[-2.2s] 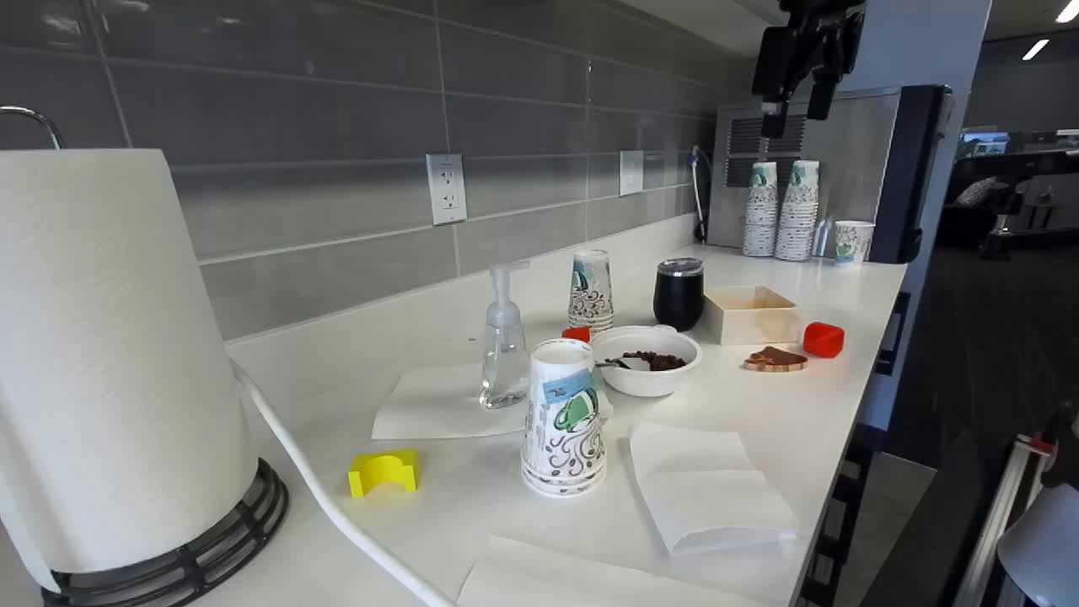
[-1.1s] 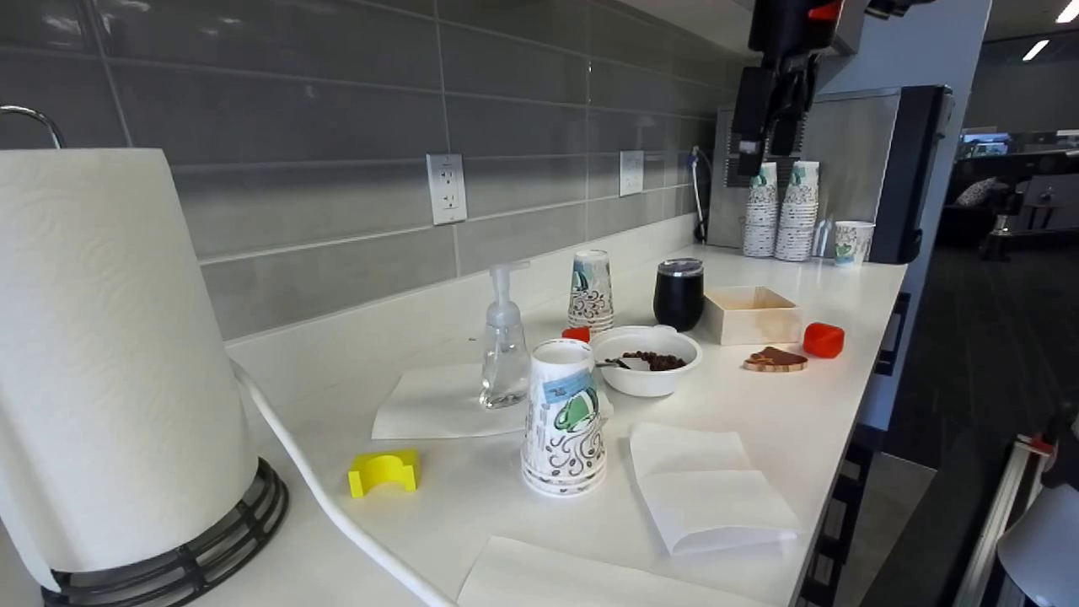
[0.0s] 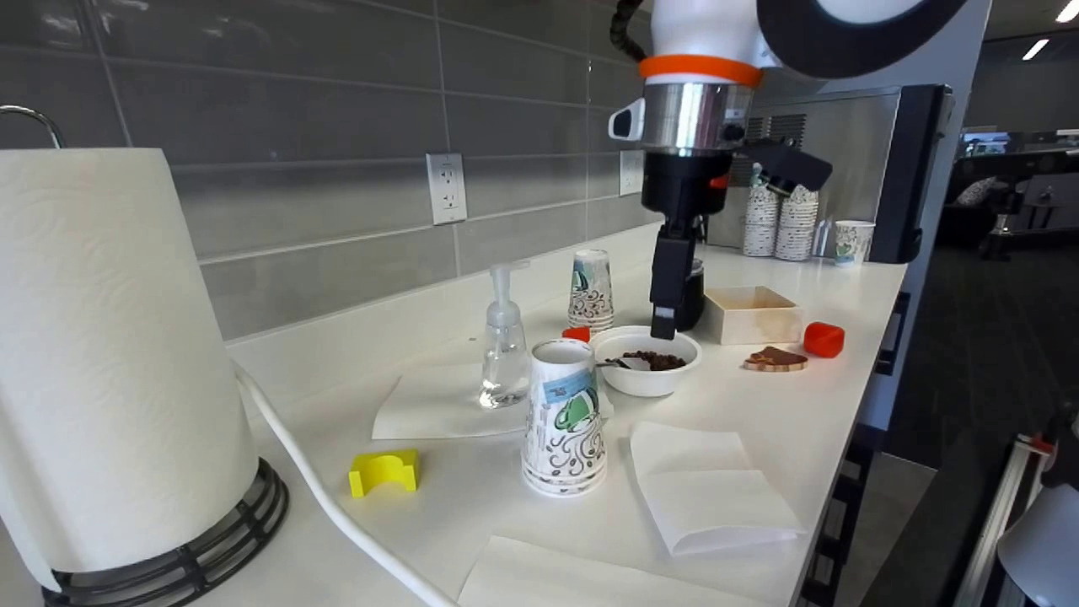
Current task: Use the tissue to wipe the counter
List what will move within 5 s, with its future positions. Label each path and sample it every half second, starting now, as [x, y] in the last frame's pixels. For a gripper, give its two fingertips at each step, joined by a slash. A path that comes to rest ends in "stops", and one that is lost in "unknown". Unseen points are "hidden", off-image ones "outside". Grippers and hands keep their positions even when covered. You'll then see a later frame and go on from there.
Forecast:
white folded tissue: [706, 487] [706, 487] [708, 490] [707, 487] [698, 460] [688, 433] [710, 410] [739, 406] [747, 421] [720, 425] [727, 408]
gripper: [668, 301]/[662, 335] [680, 360]/[677, 399] [687, 418]/[689, 465] [684, 452]/[688, 491] [673, 463]/[673, 472] [675, 423]/[673, 428] [700, 404]/[697, 408] [745, 402]/[743, 406] [738, 419]/[737, 424] [701, 428]/[700, 433] [717, 400]/[714, 404]

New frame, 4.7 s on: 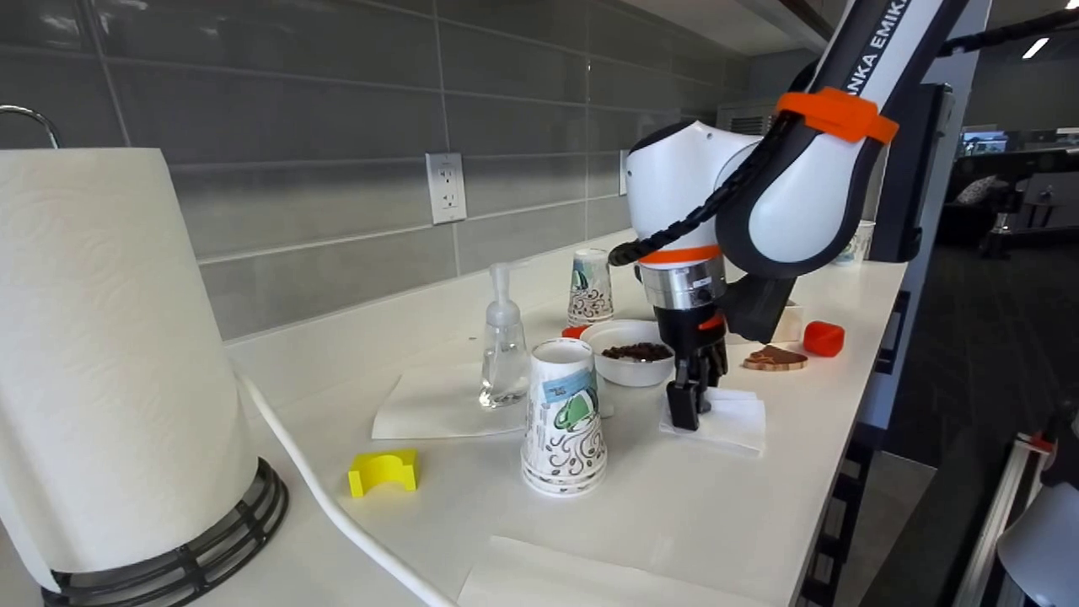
white folded tissue: [715, 418] [737, 399] [730, 412] [722, 427] [715, 412] [735, 391] [755, 386] [733, 408] [717, 443] [698, 464] [687, 476]
gripper: [705, 416]/[703, 421] [730, 392]/[727, 396] [741, 400]/[739, 405] [713, 430]/[712, 435] [694, 414]/[693, 419] [723, 385]/[721, 390] [742, 383]/[742, 387] [715, 409]/[716, 414] [696, 444]/[699, 449] [673, 451]/[677, 457] [651, 457]/[659, 468]

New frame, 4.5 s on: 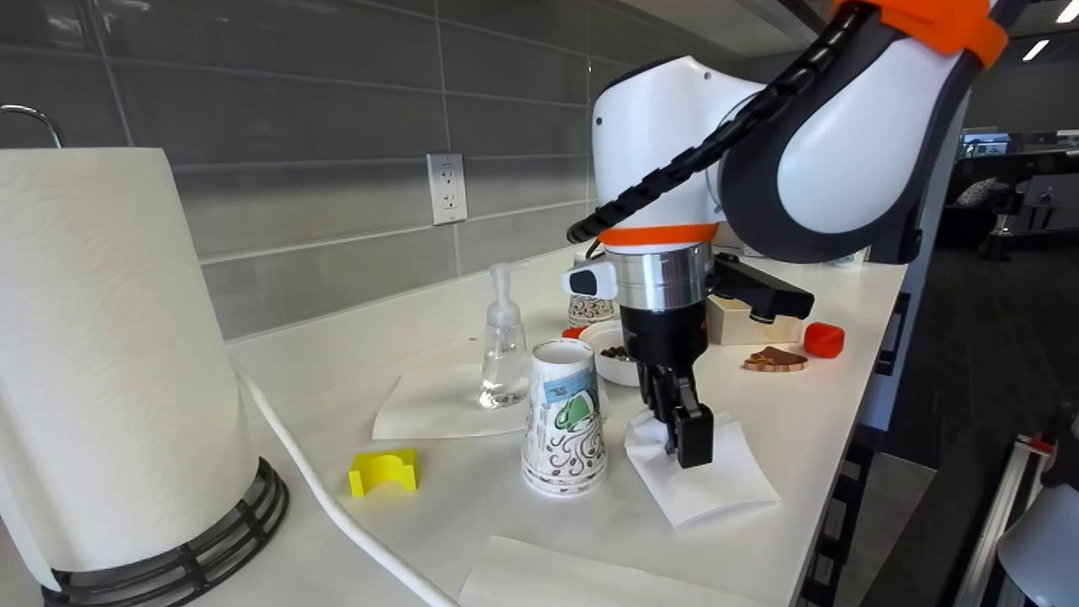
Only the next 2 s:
white folded tissue: [696, 465] [686, 477] [676, 489] [682, 500] [683, 501]
gripper: [672, 451]/[676, 457] [649, 457]/[659, 470] [621, 428]/[655, 480] [597, 381]/[641, 443] [607, 300]/[642, 350]

